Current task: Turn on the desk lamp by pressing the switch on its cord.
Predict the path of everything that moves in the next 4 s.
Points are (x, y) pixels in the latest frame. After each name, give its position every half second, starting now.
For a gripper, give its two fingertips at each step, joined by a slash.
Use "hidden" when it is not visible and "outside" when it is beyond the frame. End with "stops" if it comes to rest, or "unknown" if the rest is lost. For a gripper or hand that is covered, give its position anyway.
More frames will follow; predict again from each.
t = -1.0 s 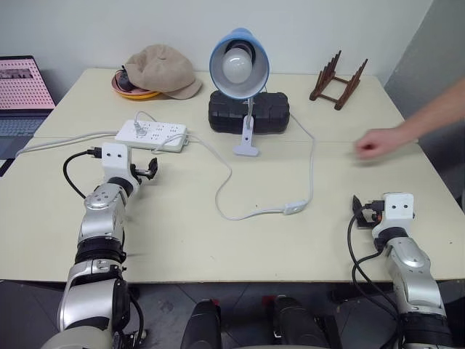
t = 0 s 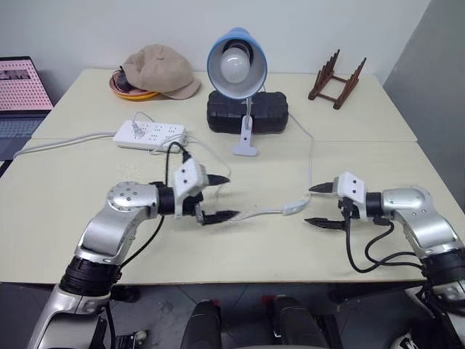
white inline cord switch: (294, 208) (293, 207) (288, 204) (275, 171) (273, 182) (272, 184) (272, 184) (267, 180) (276, 187)
left gripper: (230, 180)/(240, 212) (248, 203)/(249, 240) (251, 198)/(254, 234) (251, 183)/(263, 200) (270, 182)/(274, 188) (272, 184)/(275, 186) (271, 184)/(274, 185) (260, 189)/(267, 200) (227, 175)/(243, 205)
right gripper: (304, 220)/(308, 190) (298, 223)/(296, 197) (294, 210)/(295, 201) (278, 185)/(283, 178) (278, 196)/(283, 190) (278, 198)/(282, 192) (277, 200)/(282, 193) (272, 193)/(277, 188) (281, 195)/(284, 185)

